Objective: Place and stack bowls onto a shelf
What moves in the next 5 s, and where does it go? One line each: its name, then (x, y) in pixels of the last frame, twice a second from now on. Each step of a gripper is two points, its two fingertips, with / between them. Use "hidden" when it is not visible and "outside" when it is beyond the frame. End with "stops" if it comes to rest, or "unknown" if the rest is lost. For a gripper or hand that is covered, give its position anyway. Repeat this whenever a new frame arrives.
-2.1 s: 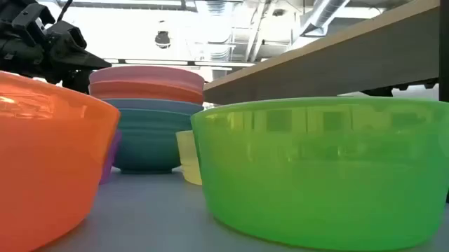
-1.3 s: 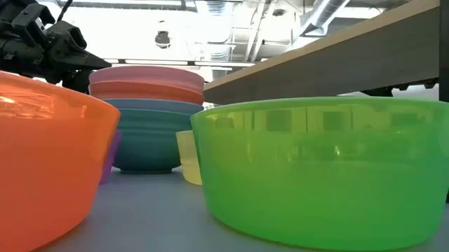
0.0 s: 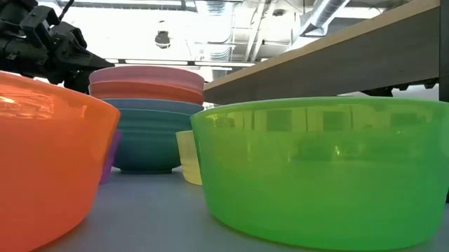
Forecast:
purple translucent bowl: (62, 157) (62, 157) (62, 157) (62, 157) (62, 157) (62, 157) (62, 157) hidden (35, 48) hidden hidden
robot's left gripper: (117, 79)/(113, 68) (121, 79)/(119, 68) outside outside (27, 44)/(30, 29) outside/(1, 89) (5, 151)/(9, 144) (6, 150)/(6, 150) outside outside outside

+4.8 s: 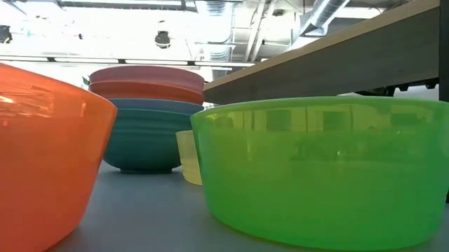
purple translucent bowl: hidden (214, 8) (234, 59) (233, 70) (233, 76) stops
orange translucent bowl: (12, 160) (12, 160) (12, 160) (12, 160) (12, 160) (12, 160) (12, 160) (12, 160) (12, 160) (15, 161) (32, 162)
robot's left gripper: outside (200, 26)/(200, 26) (218, 71)/(218, 71) (216, 83)/(217, 83) (211, 76)/(218, 71) outside outside outside outside (34, 82)/(34, 61) outside

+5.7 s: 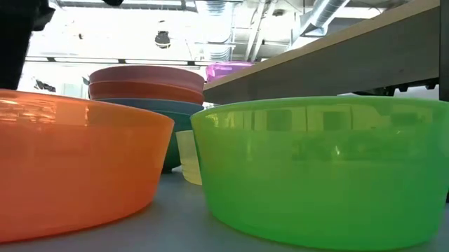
orange translucent bowl: (56, 165) (68, 133) (80, 102) (127, 60) (226, 4) (233, 33) (236, 50) (236, 56) (236, 59) (232, 70) (232, 70)
robot's left gripper: outside (6, 146)/(19, 143) outside (85, 2)/(85, 2) (207, 0)/(207, 0) (212, 47)/(212, 47) (213, 60)/(213, 60) (216, 62)/(216, 62) (218, 62)/(219, 62) (214, 64)/(223, 60) (221, 45)/(230, 39)

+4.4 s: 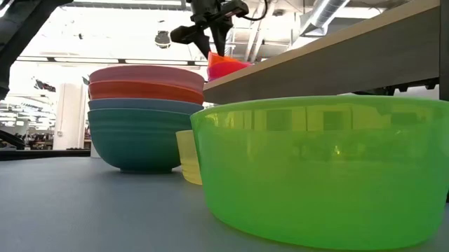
yellow translucent bowl: (233, 157) (233, 157) (233, 157) (233, 157) (233, 157) (233, 157) (230, 157) (227, 157) (222, 152) (258, 76) (271, 8)
green translucent bowl: (323, 172) (323, 172) (323, 172) (323, 172) (323, 172) (323, 172) (323, 172) (323, 172) (323, 172) (360, 175) (361, 175)
robot's left gripper: (214, 64)/(222, 60) (220, 48)/(230, 42) (221, 55)/(222, 55) (236, 26)/(236, 26) outside (200, 16)/outside (213, 113)/(202, 113) (205, 145)/(195, 147) (212, 137)/(212, 137) (275, 28)/(275, 28) outside

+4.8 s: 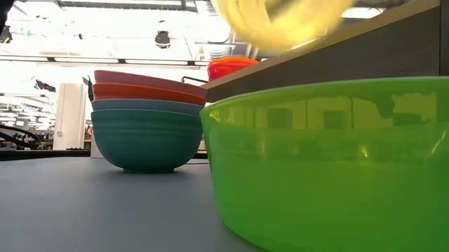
yellow translucent bowl: (282, 11) (255, 4) (242, 19) (237, 47) (236, 62) (236, 68) stops
green translucent bowl: (361, 175) (361, 175) (361, 175) (361, 175) (361, 175) (361, 175) (361, 175) (361, 175) (361, 175) (350, 166) (362, 74)
robot's left gripper: outside outside (248, 15)/(248, 15) (240, 49)/(240, 49) (245, 50)/(245, 49) (246, 42)/(248, 40) outside (226, 58)/(241, 34) (237, 134)/(259, 117) (241, 151)/(243, 150) (273, 112)/(273, 112)

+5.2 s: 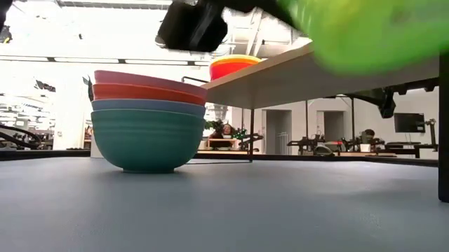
green translucent bowl: (375, 17) hidden hidden (250, 37) (245, 48) (241, 58) (241, 63) stops
robot's left gripper: (315, 27)/(315, 27) outside (254, 5)/(254, 5) (217, 44)/(217, 44) (222, 52)/(222, 52) (222, 58)/(222, 58) (221, 59)/(231, 56) (228, 40)/(240, 32) (218, 4)/outside outside outside

